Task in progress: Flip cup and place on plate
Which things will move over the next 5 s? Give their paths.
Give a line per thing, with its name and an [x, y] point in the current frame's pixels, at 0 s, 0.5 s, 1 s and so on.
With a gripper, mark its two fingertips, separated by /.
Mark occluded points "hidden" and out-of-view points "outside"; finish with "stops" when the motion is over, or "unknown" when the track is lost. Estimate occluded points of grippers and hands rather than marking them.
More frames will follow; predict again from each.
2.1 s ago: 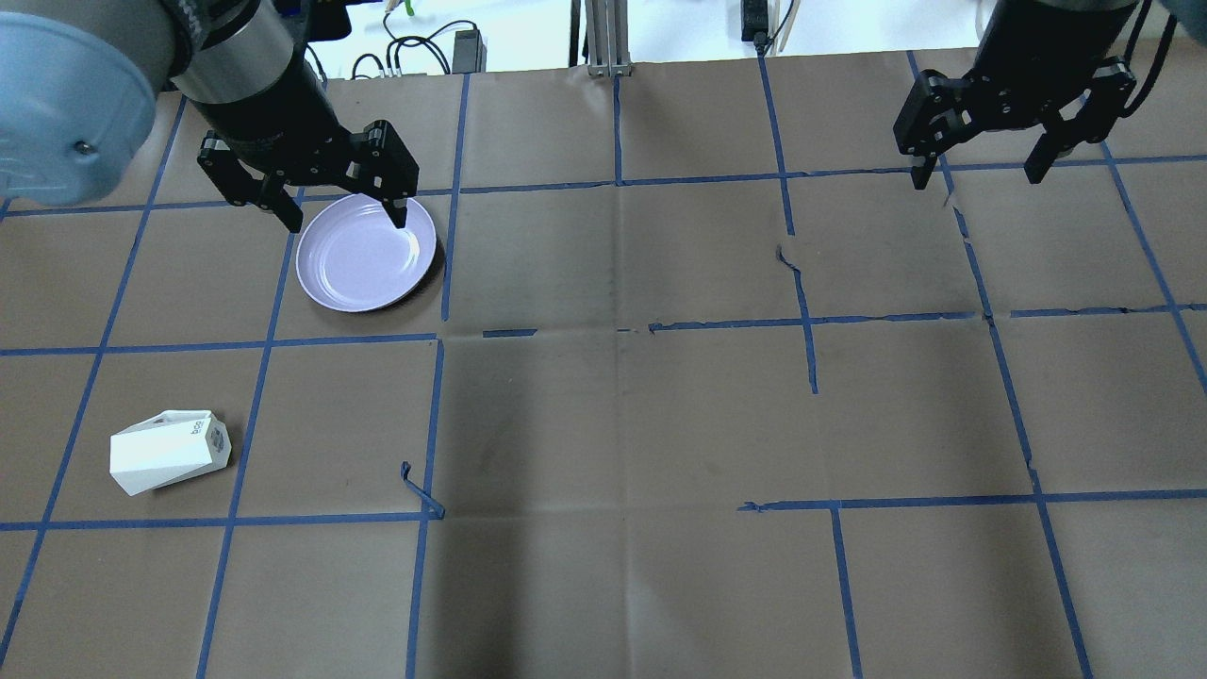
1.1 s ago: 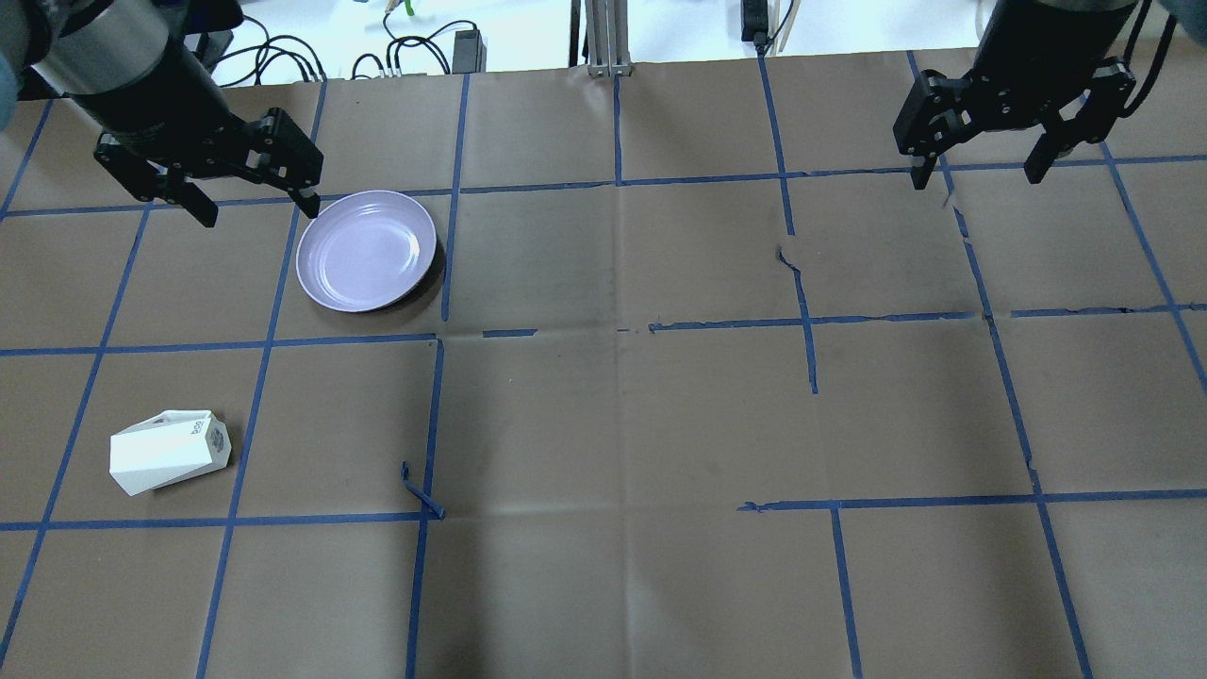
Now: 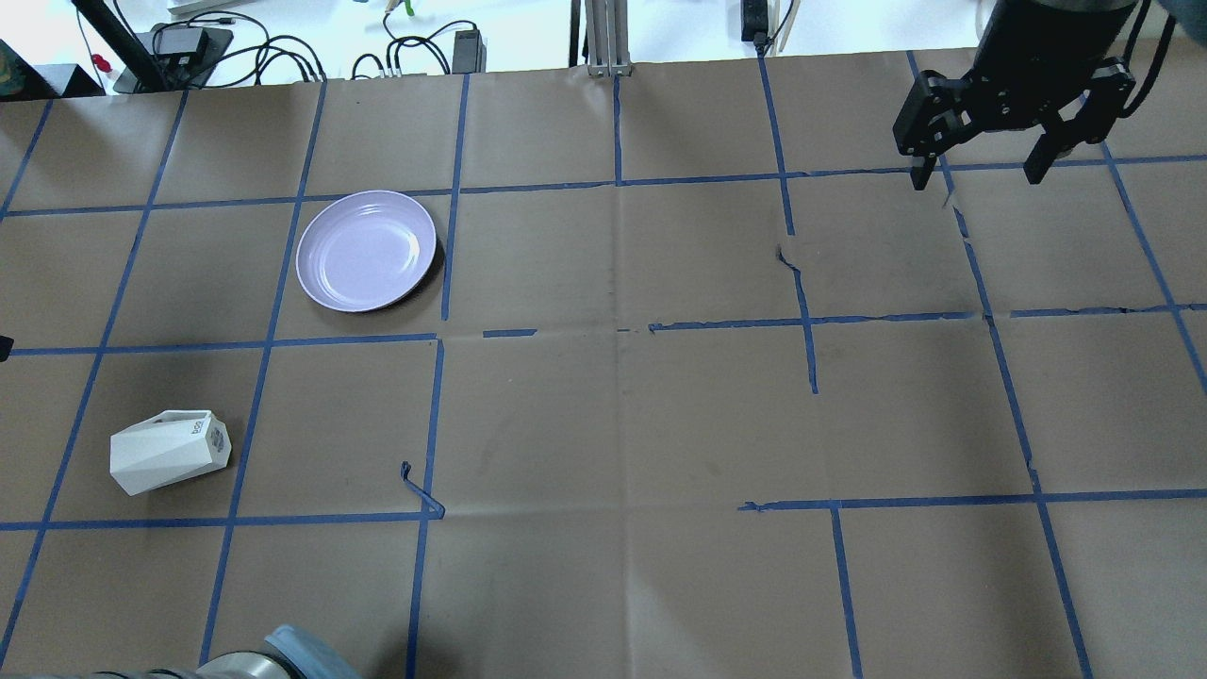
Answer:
white faceted cup: [170, 451] [170, 451] [170, 451] [171, 451] [173, 450] [176, 449] [177, 448] [177, 447] [173, 449] [157, 447] [105, 408]
robot's left gripper: outside/[10, 350] [18, 414]/[15, 406] [83, 425]/[64, 419] [111, 427]/[80, 414] [129, 429]/[89, 411] [133, 430]/[90, 410] [137, 432]/[91, 411] [139, 436]/[99, 418] [131, 445]/[127, 444] [117, 443]/[115, 443] [52, 410]/[52, 409]

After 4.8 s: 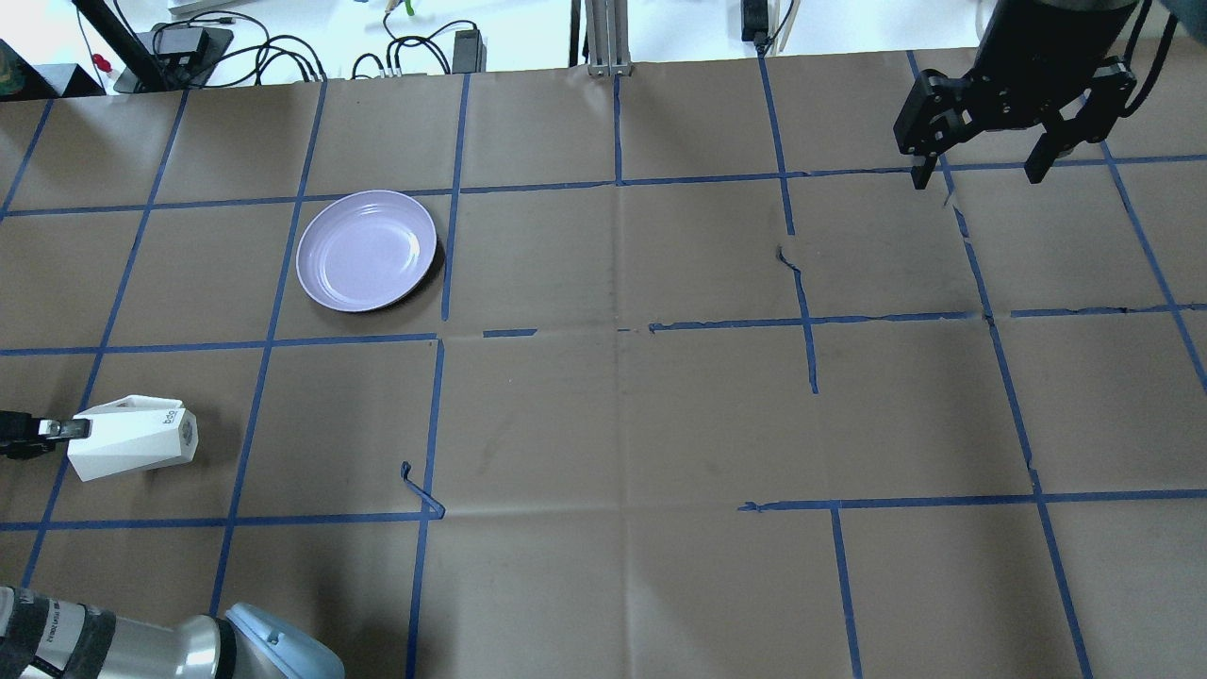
white faceted cup: [132, 438] [75, 375] [106, 284] [170, 216] [237, 186] [276, 188] [311, 214] [345, 240] [358, 246] stops
robot's left gripper: [87, 430]/[86, 429] [31, 363]/[31, 362] [75, 257]/[76, 257] [180, 190]/[183, 190] [271, 159]/[274, 160] [323, 179]/[326, 180] [363, 214]/[366, 215] [369, 229]/[371, 230] [359, 223]/[374, 229] [288, 180]/[349, 205] [259, 174]/[340, 196]

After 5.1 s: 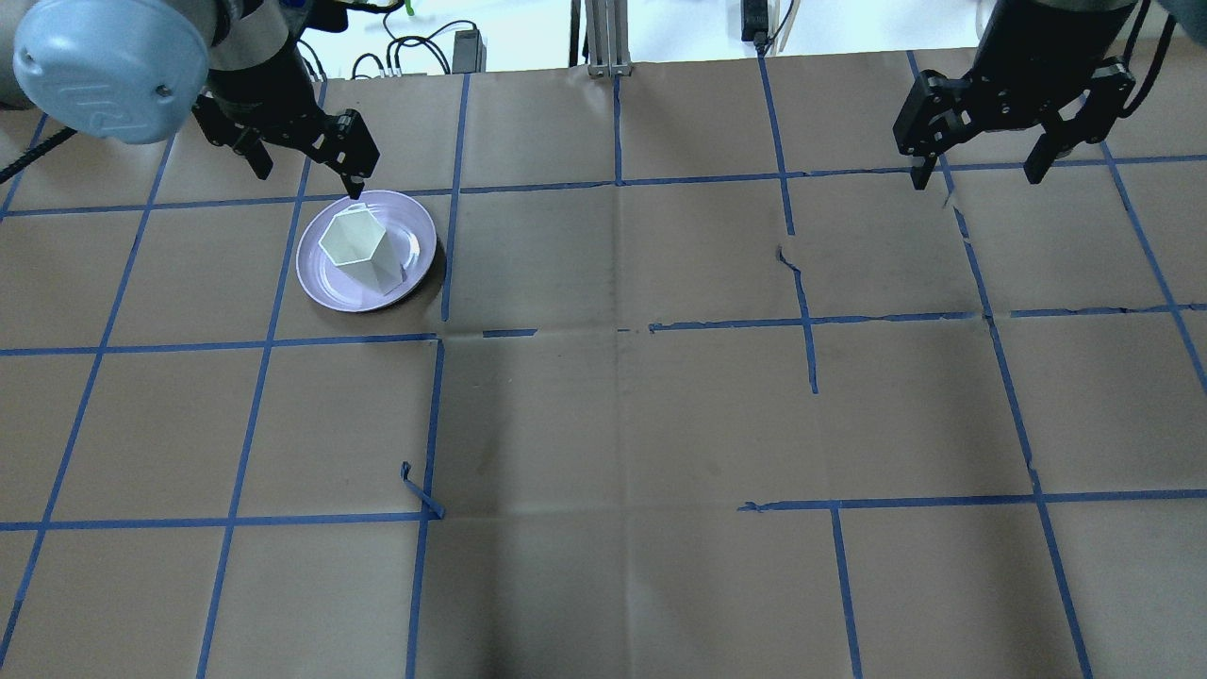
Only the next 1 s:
robot's left gripper: [275, 176]/[359, 194] [314, 209]/[408, 212] [304, 225]/[400, 225]

